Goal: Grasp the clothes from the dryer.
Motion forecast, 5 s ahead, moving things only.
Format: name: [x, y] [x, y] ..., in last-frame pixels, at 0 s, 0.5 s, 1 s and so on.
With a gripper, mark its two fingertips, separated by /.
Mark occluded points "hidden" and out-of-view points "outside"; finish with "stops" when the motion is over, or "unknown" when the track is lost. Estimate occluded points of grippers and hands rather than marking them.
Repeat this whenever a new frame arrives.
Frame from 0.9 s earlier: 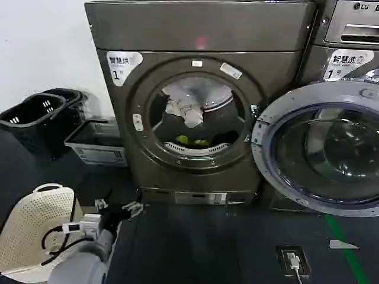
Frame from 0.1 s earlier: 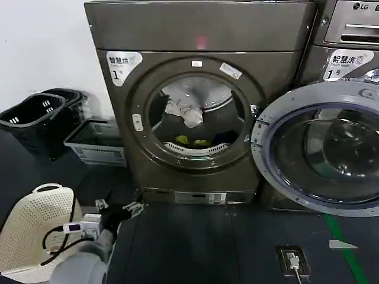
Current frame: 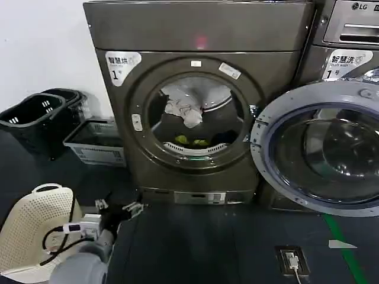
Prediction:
yellow-green garment: [191, 141] [184, 141] [176, 142] [168, 143] [167, 143] [168, 144] [166, 150] [167, 157] [162, 165] [156, 175] [156, 185]
black two-finger gripper: [111, 190]/[141, 193] [113, 189]/[143, 192] [114, 189]/[143, 192] [115, 189]/[144, 192] [117, 189]/[147, 192] [118, 189]/[148, 192] [119, 189]/[149, 192] [121, 189]/[150, 193] [124, 191]/[153, 194] stops

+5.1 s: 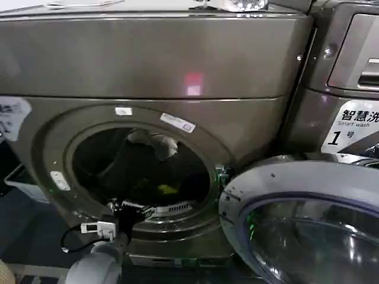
yellow-green garment: [156, 188] [155, 200] [156, 199] [156, 199] [156, 199] [156, 199] [156, 199] [156, 199] [159, 198] [162, 195] [166, 180]
black two-finger gripper: [126, 192]/[155, 196] [127, 192]/[156, 196] [131, 178]/[157, 185] [138, 174]/[158, 186] [146, 173]/[158, 189] [151, 176]/[159, 193] [151, 181]/[159, 197] [153, 187]/[158, 199] [156, 191]/[158, 197] [156, 192]/[158, 196] [149, 176]/[152, 179]

